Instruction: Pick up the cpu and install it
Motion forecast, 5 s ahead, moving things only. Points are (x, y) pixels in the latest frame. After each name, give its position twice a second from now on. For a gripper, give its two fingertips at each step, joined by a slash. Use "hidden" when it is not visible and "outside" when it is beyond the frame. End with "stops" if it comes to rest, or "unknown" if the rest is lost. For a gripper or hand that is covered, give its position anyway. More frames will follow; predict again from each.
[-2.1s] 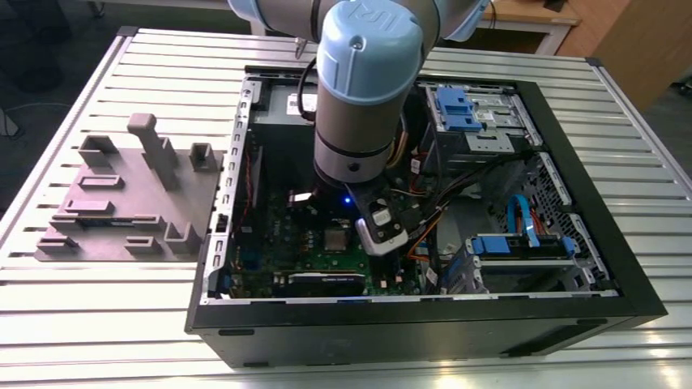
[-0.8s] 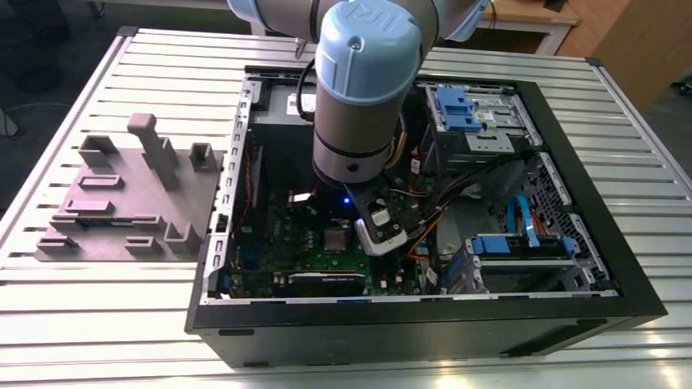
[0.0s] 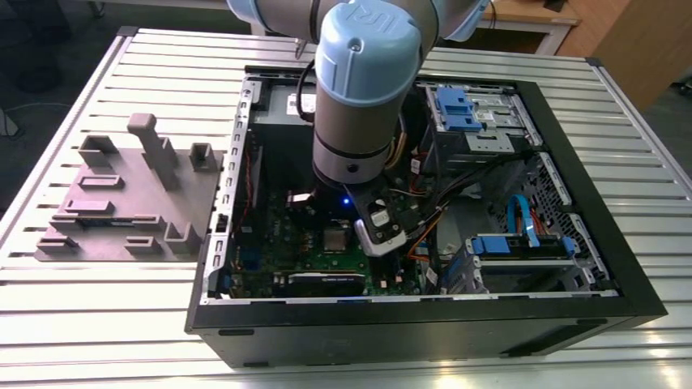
gripper: (354, 244)/(326, 244) (355, 244)/(326, 244) (356, 241)/(326, 240) (354, 236)/(327, 235) (346, 234)/(334, 234) (340, 234)/(340, 234) (340, 234)/(340, 234) (340, 234)/(340, 234) (340, 234)/(340, 234) (340, 232)/(340, 232) (340, 228)/(340, 228)

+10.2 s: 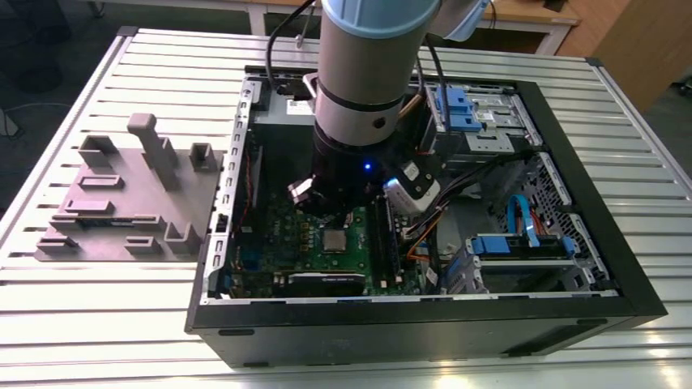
gripper: (341, 226)/(341, 226) (341, 227)/(341, 227) (341, 226)/(341, 226) (341, 217)/(340, 217) (340, 217)/(340, 217) (340, 218)/(340, 218) (340, 218)/(340, 218) (341, 218)/(341, 218) (342, 218)/(341, 218) (342, 215)/(342, 215) (347, 208)/(347, 208)

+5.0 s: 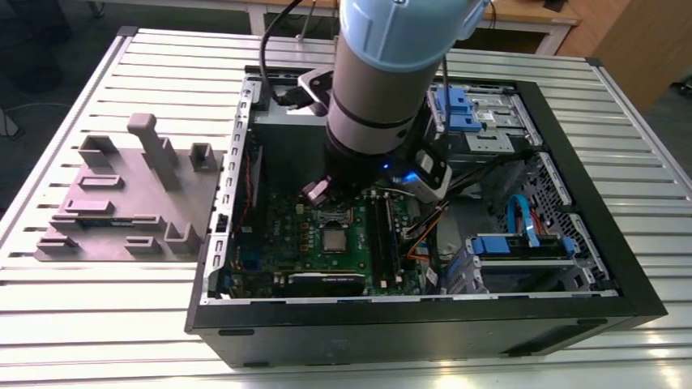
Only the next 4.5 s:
gripper: (347, 208)/(347, 208) (356, 206)/(356, 206) (359, 201)/(359, 201) (356, 203)/(356, 203) (359, 204)/(359, 204) (363, 200)/(363, 200) (364, 196)/(364, 196) (363, 196)/(363, 196) (365, 195)/(365, 196) (367, 192)/(367, 192)

